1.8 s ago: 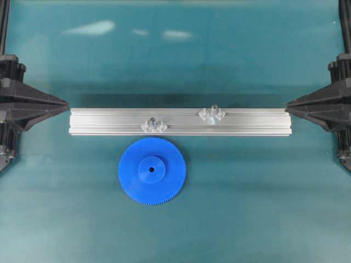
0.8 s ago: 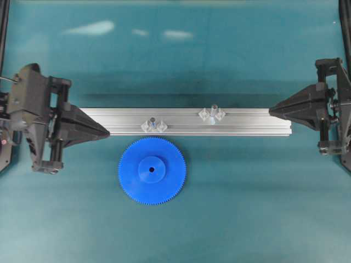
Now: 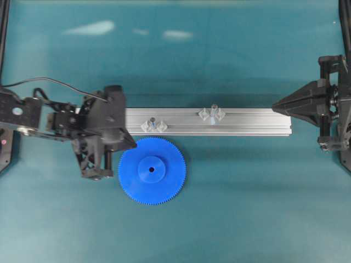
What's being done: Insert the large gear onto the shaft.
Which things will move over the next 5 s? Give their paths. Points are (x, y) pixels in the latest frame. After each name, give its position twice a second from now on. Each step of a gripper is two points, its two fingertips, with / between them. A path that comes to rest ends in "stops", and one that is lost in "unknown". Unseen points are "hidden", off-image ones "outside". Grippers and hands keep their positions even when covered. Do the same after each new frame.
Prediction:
left gripper: (137, 144)/(136, 147) (145, 151)/(145, 154) (150, 157)/(150, 160) (152, 161)/(151, 163) (153, 162)/(152, 165) (153, 163)/(152, 165) (153, 159)/(151, 171) (154, 151)/(149, 182) (155, 152)/(150, 185) (154, 155)/(149, 186) (154, 157)/(150, 184)
right gripper: (272, 106)/(272, 110) (275, 105)/(275, 110) (279, 106)/(279, 110) (280, 107)/(280, 112) (280, 108)/(280, 112) (280, 108)/(280, 113) (281, 109)/(281, 113) (282, 109)/(282, 113) stops

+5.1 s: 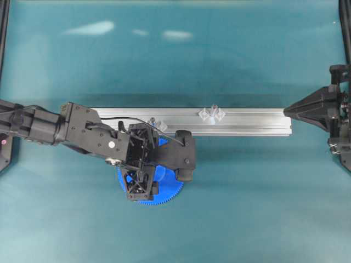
large blue gear: (151, 171) (151, 171) (151, 170) (151, 169) (154, 164) (172, 144) (189, 124) (207, 112) (218, 109) (220, 103) (220, 103)
left gripper: (154, 158)/(150, 184) (154, 158)/(150, 184) (153, 158)/(149, 183) (153, 156)/(149, 182) (156, 152)/(152, 177) (172, 131)/(171, 157) (188, 110)/(189, 136) (206, 99)/(208, 125) (217, 95)/(220, 122) (218, 89)/(222, 116) (218, 89)/(222, 115)

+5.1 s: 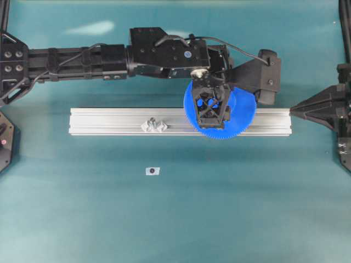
large blue gear: (220, 102) (218, 100) (217, 111) (217, 111) (215, 105) (215, 105) (214, 106) (213, 109) stops
left gripper: (218, 89)/(222, 115) (217, 86)/(220, 112) (216, 97)/(219, 123) (216, 97)/(219, 123) (213, 91)/(217, 117) (213, 91)/(217, 117) (214, 89)/(217, 115) (215, 87)/(219, 113) (216, 86)/(219, 112) (216, 93)/(219, 120) (216, 94)/(220, 125)

